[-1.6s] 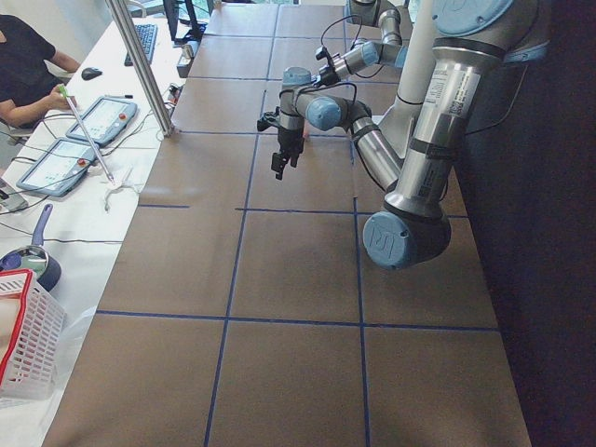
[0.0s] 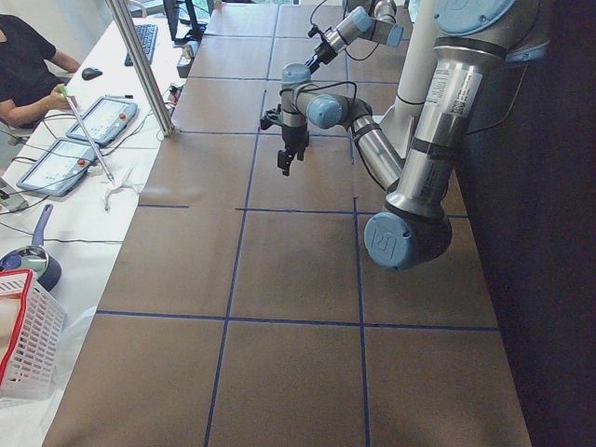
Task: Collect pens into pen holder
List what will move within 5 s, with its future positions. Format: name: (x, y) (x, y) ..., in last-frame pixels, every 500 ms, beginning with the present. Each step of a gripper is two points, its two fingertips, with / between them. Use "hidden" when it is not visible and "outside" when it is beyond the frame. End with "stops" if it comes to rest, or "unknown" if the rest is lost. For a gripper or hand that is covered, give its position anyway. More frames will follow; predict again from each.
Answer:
robot's left gripper: (286, 176)/(299, 162) (277, 189)/(292, 173) (268, 211)/(285, 195) (265, 243)/(283, 222) (275, 286)/(286, 256) (297, 303)/(304, 271) (303, 312)/(312, 279) (304, 315)/(309, 281) (305, 320)/(310, 287) (314, 326)/(319, 292) (315, 327)/(319, 293)
robot's right gripper: (295, 83)/(297, 77) (293, 74)/(293, 66) (294, 51)/(291, 42) (301, 23)/(297, 15) (306, 7)/outside stops

